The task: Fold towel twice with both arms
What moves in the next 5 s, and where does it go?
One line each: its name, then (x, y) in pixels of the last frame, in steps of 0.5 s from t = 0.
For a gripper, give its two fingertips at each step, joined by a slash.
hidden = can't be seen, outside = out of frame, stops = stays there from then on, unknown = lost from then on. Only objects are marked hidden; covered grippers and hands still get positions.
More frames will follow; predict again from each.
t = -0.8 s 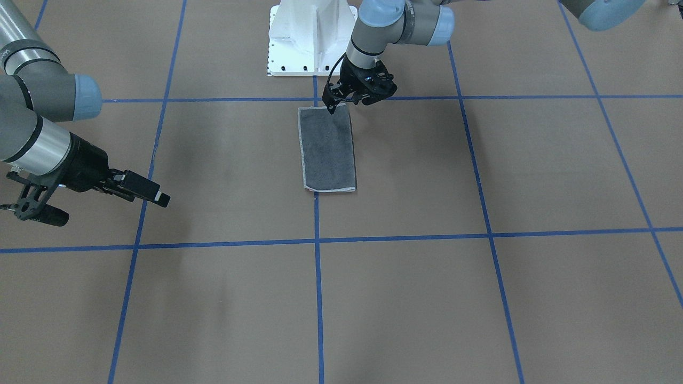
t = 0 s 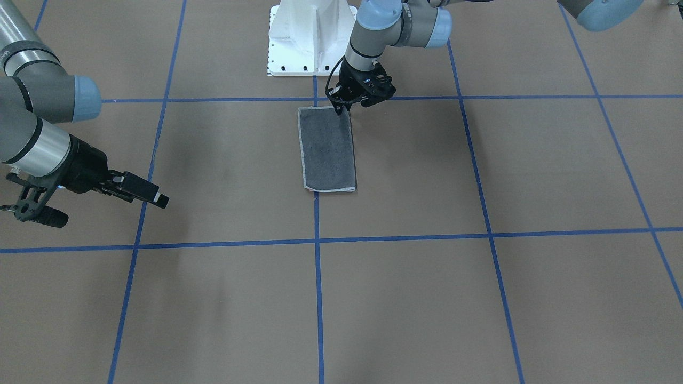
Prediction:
grey and pink towel: (327, 149) (327, 156) (327, 162) (328, 168) (332, 178) (337, 187) (344, 195) (348, 198) stops
robot's left gripper: (344, 110)/(336, 114) (335, 109)/(335, 109) (326, 110)/(325, 110) (326, 154)/(326, 155) (338, 190)/(338, 191) (342, 200)/(342, 200) (352, 210)/(351, 210) (367, 218)/(361, 225) (391, 220)/(372, 242) (442, 234)/(414, 252) (590, 254)/(549, 260)
robot's right gripper: (164, 204)/(133, 199) (162, 205)/(131, 200) (161, 205)/(130, 200) (161, 207)/(130, 202) (163, 209)/(132, 204) (164, 212)/(132, 207) (161, 213)/(130, 208) (161, 213)/(129, 208) (160, 212)/(127, 209) (123, 223)/(89, 222) (22, 237)/outside

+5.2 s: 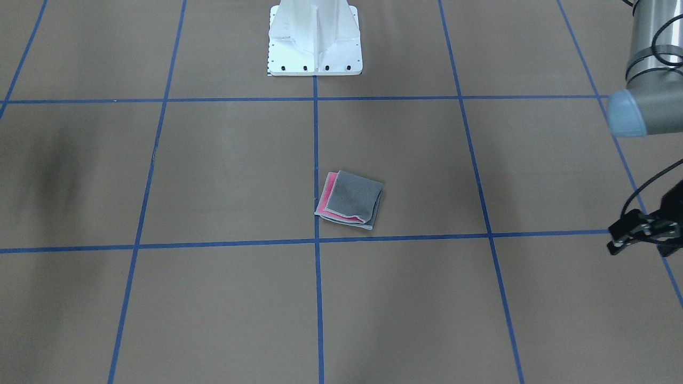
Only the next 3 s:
robot's left gripper: (658, 254)/(611, 252) outside/(682, 212) outside/(682, 179) outside outside outside outside

